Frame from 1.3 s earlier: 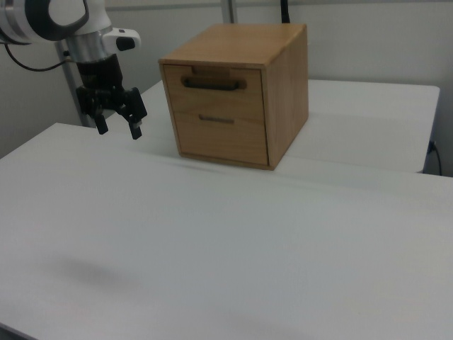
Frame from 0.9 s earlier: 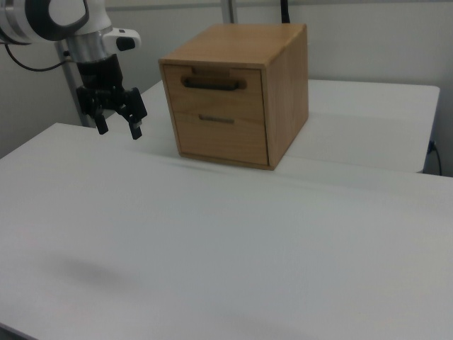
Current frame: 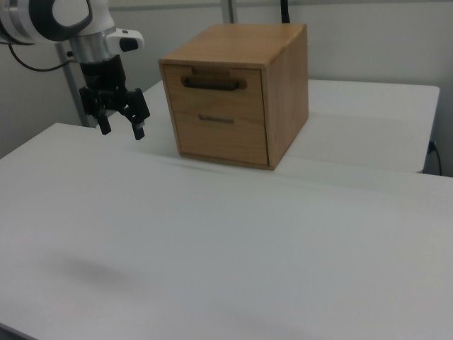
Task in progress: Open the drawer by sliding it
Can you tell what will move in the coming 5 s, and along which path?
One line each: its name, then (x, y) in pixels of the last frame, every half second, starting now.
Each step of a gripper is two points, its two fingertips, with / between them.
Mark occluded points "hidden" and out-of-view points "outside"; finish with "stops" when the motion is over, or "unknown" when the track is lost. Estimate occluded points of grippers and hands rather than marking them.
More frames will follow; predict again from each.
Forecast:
black two-finger gripper: (106, 133)/(140, 138) (120, 136)/(137, 133) (135, 139)/(134, 128) (156, 132)/(160, 112) (177, 123)/(189, 95) (191, 112)/(201, 79) (201, 103)/(208, 72) (208, 99)/(213, 75) (209, 96)/(213, 78) (211, 93)/(213, 81) (207, 95)/(209, 87)

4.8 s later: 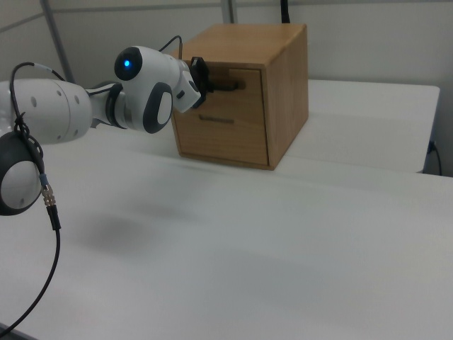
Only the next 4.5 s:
wooden drawer with black handle: (214, 92) (208, 101) (201, 110) (196, 116) stops
black two-finger gripper: (212, 91)/(213, 84) (199, 103)/(201, 95) (187, 115)/(189, 107) (174, 137)/(181, 114) (161, 144)/(167, 118) (148, 140)/(148, 121) (135, 137)/(129, 123) (124, 136)/(127, 129) (114, 137)/(138, 137) (109, 137)/(144, 142)

